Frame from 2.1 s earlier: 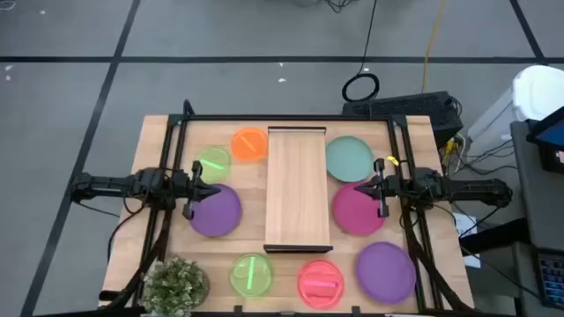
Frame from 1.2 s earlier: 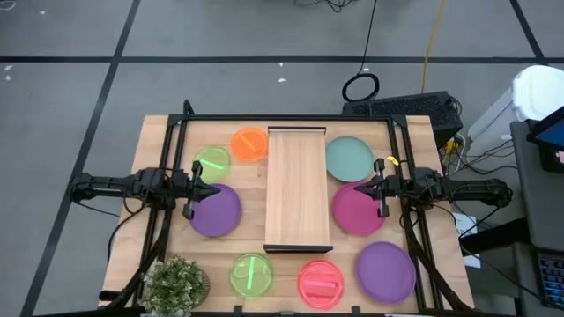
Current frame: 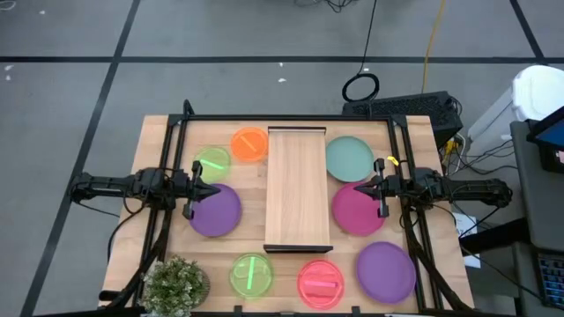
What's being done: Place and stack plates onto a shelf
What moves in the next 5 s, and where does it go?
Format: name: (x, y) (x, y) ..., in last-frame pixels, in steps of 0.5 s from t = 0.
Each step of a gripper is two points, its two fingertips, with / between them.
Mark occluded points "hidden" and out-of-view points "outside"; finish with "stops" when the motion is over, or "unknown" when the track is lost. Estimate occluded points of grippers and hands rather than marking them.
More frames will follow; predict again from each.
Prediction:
robot's left gripper: (220, 192)/(220, 192) (220, 192)/(220, 192) (220, 192)/(220, 192) (220, 192)/(220, 192) (220, 192)/(220, 192) (220, 192)/(220, 192) (220, 186)/(220, 186) (214, 181)/(214, 181) (223, 172)/(223, 172) (237, 183)/(237, 183) (235, 194)/(235, 195)
robot's right gripper: (353, 189)/(353, 189) (353, 189)/(353, 189) (353, 189)/(353, 189) (355, 185)/(355, 185) (360, 173)/(360, 173) (363, 155)/(363, 155) (357, 156)/(357, 156) (353, 164)/(353, 164) (350, 180)/(350, 180) (352, 206)/(352, 206) (354, 222)/(354, 222)

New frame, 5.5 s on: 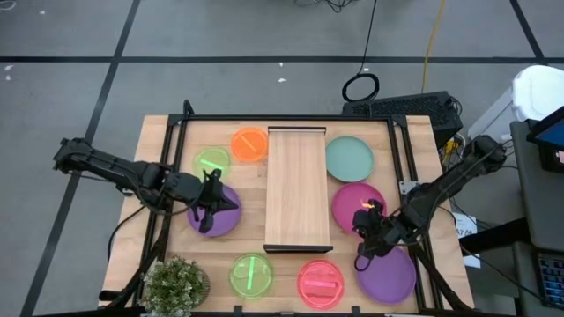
magenta plate: (359, 209) (359, 209) (359, 209) (359, 209) (360, 209) (358, 216) (365, 207) (364, 191) (363, 176) (344, 166) (318, 157)
robot's left gripper: (238, 208)/(238, 208) (241, 210)/(241, 210) (241, 209)/(241, 209) (241, 208)/(241, 208) (242, 207)/(242, 207) (242, 207)/(242, 207) (242, 207)/(242, 207) (244, 203)/(244, 203) (246, 202)/(246, 202) stops
robot's right gripper: (352, 231)/(352, 231) (351, 243)/(352, 236) (356, 238)/(356, 229) (358, 233)/(359, 228) (357, 235)/(357, 235) (355, 239)/(356, 239) (362, 227)/(362, 227) (368, 213)/(368, 213) (360, 204)/(360, 204) (345, 195)/(345, 195) (323, 185)/(323, 185)

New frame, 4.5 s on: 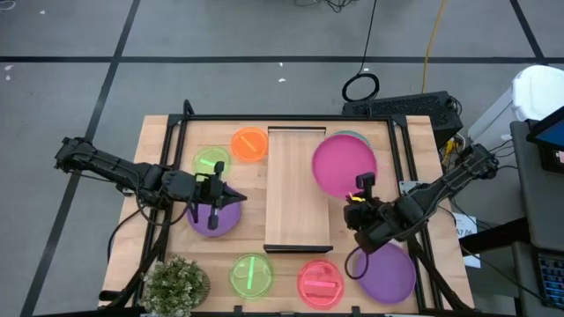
magenta plate: (344, 166) (318, 157) (297, 142) (299, 144) (300, 151) (300, 152) (294, 155) (296, 155) stops
robot's right gripper: (345, 195)/(345, 195) (323, 185)/(323, 185) (304, 170)/(304, 170) (304, 172)/(304, 172) (307, 177)/(307, 177) (306, 178)/(306, 177) (305, 179)/(305, 176) (304, 181)/(303, 177) (307, 178)/(307, 176) (307, 178)/(307, 177) (306, 182)/(305, 181)

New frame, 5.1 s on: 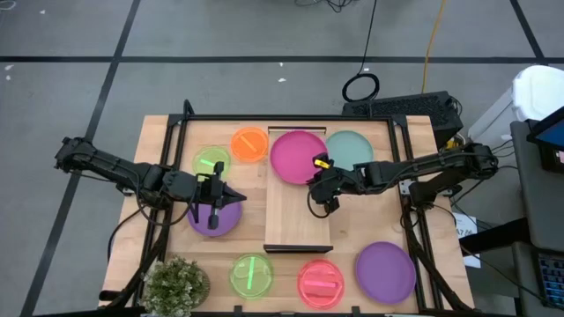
robot's left gripper: (247, 198)/(247, 199) (247, 198)/(247, 199) (247, 198)/(247, 199) (246, 191)/(246, 191) (235, 165)/(235, 165) (228, 159)/(229, 160) (231, 166)/(233, 171) (224, 163)/(231, 171) (224, 165)/(231, 172) (224, 167)/(230, 172) (226, 169)/(227, 170)
robot's right gripper: (305, 182)/(305, 181) (304, 183)/(304, 182) (303, 189)/(302, 181) (312, 206)/(310, 194) (327, 211)/(326, 199) stops

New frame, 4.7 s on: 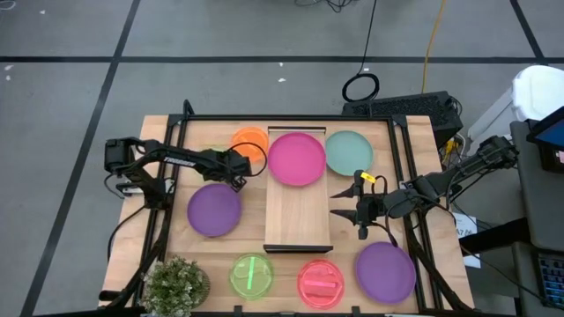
translucent green plate: (213, 162) (214, 159) (214, 158) (228, 153) (248, 169) (271, 192) (289, 211) (293, 217) (293, 217) (293, 217) (295, 213)
robot's left gripper: (225, 168)/(229, 171) (226, 169)/(226, 169) (222, 166)/(222, 166) (227, 168)/(227, 168) (242, 188)/(242, 188) (256, 210)/(256, 210) (271, 230)/(271, 230) (273, 233)/(273, 233) (273, 233)/(273, 233) (274, 231)/(273, 232) (277, 229)/(276, 230)

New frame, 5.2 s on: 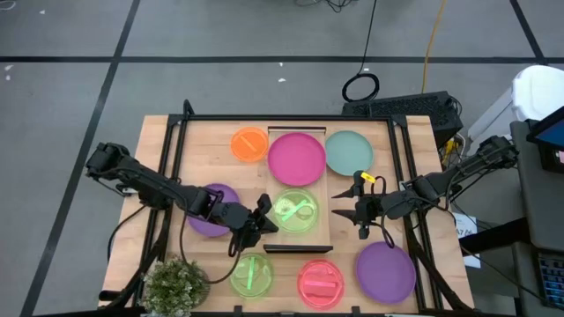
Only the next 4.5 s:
robot's left gripper: (278, 229)/(277, 230) (271, 216)/(271, 218) (269, 198)/(269, 201) (270, 199)/(270, 201) (270, 201)/(270, 203) (265, 201)/(265, 203) (259, 213)/(259, 215) stops
robot's right gripper: (331, 210)/(330, 198) (331, 210)/(330, 198) (331, 210)/(330, 198) (332, 210)/(331, 198) (332, 210)/(331, 198) (332, 208)/(332, 195) (347, 215)/(349, 203) (361, 254)/(363, 244) (362, 275)/(367, 267) (354, 267)/(362, 261)

